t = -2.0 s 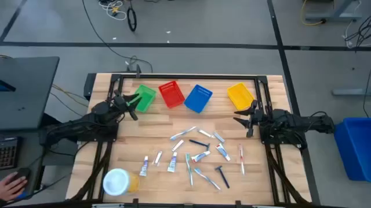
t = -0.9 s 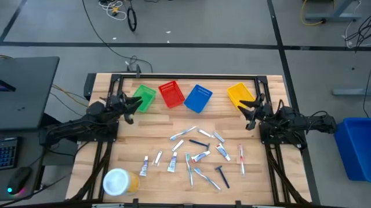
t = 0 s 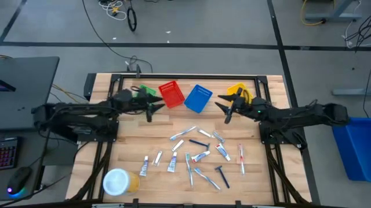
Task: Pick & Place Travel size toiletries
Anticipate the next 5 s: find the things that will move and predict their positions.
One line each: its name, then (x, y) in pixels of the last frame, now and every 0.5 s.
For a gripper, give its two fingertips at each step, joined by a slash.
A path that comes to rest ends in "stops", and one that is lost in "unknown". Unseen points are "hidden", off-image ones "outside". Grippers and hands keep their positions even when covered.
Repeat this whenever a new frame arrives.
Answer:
wrapped blue toothbrush: (183, 133) (183, 133) (183, 133) (183, 133) (176, 124) (163, 109) (151, 94) (147, 93) (145, 96) stops
robot's left gripper: (165, 100)/(166, 105) (182, 117)/(182, 122) (181, 130)/(182, 135) (176, 132)/(178, 137) (176, 133)/(176, 133) (167, 111)/(167, 111) (147, 95)/(147, 95) (146, 96)/(146, 96) (143, 98)/(144, 99) (144, 94)/(148, 98) (151, 105)/(155, 109)
robot's right gripper: (215, 103)/(217, 97) (211, 105)/(214, 99) (212, 103)/(214, 98) (212, 103)/(214, 98) (212, 104)/(214, 99) (211, 107)/(212, 102) (210, 108)/(212, 103) (210, 108)/(212, 103) (210, 108)/(212, 103) (211, 108)/(212, 104) (210, 112)/(213, 106)

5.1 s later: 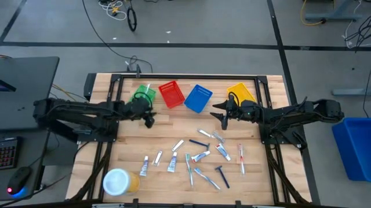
robot's left gripper: (153, 110)/(157, 114) (160, 129)/(163, 133) (159, 155)/(163, 159) (157, 155)/(162, 158) (157, 156)/(160, 158) (163, 146)/(164, 147) (170, 110)/(171, 111) (173, 95)/(174, 97) (173, 98)/(175, 100) stops

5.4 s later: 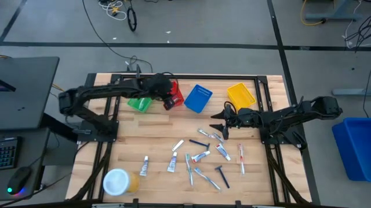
dark blue razor: (200, 144) (200, 144) (200, 144) (200, 143) (197, 141) (196, 110) (199, 97) (199, 99) stops
robot's left gripper: (171, 92)/(174, 95) (168, 103)/(170, 107) (167, 105)/(169, 109) (167, 106)/(169, 109) (167, 106)/(168, 110) (167, 106)/(168, 109) stops
robot's right gripper: (209, 126)/(211, 118) (203, 138)/(203, 130) (198, 146)/(199, 139) (199, 145)/(199, 141) (195, 144)/(195, 143) (194, 110)/(194, 108) (199, 96)/(199, 95) (198, 100)/(198, 99) (198, 101)/(197, 97) (196, 102)/(196, 96) (201, 123)/(202, 117)

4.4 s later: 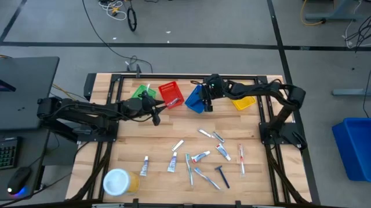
robot's right gripper: (196, 101)/(196, 95) (200, 119)/(200, 112) (210, 132)/(212, 126) (216, 134)/(218, 129) (215, 140)/(217, 135) (217, 158)/(215, 151) (224, 159)/(226, 150) (221, 156)/(224, 148) (222, 155)/(225, 149) (222, 152)/(223, 150) (219, 141)/(220, 138)

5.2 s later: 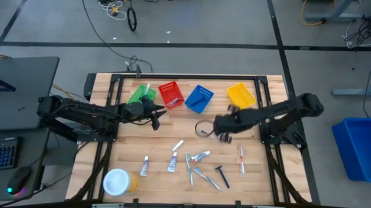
wrapped green toothbrush: (190, 169) (190, 169) (190, 169) (190, 169) (190, 169) (190, 169) (190, 169) (190, 169) (190, 169) (190, 169) (189, 158)
robot's left gripper: (165, 107)/(167, 111) (165, 107)/(167, 110) (165, 107)/(167, 110) (165, 107)/(167, 110) (170, 114)/(170, 118) (179, 124)/(179, 128) (193, 141)/(192, 146) (192, 161)/(187, 168) (191, 165)/(187, 170) (189, 166)/(187, 168) (186, 158)/(186, 159)
robot's right gripper: (224, 124)/(225, 121) (238, 97)/(240, 95) (238, 92)/(240, 90) (239, 97)/(243, 94) (233, 94)/(239, 90) (216, 110)/(220, 105) (212, 118)/(214, 111) (209, 119)/(212, 111) stops

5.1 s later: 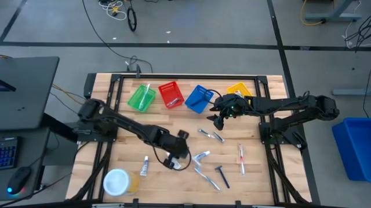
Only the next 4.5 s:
wrapped green toothbrush: (189, 155) (176, 118) (155, 96) (145, 93) (144, 92) (142, 92) (141, 95) (142, 98) stops
robot's left gripper: (186, 153)/(185, 153) (173, 117)/(173, 118) (149, 92)/(149, 92) (146, 93)/(147, 94) (141, 94)/(141, 94) (143, 94)/(143, 94) (142, 95)/(143, 96) (140, 93)/(144, 95) (157, 93)/(159, 96) (166, 112)/(167, 116)

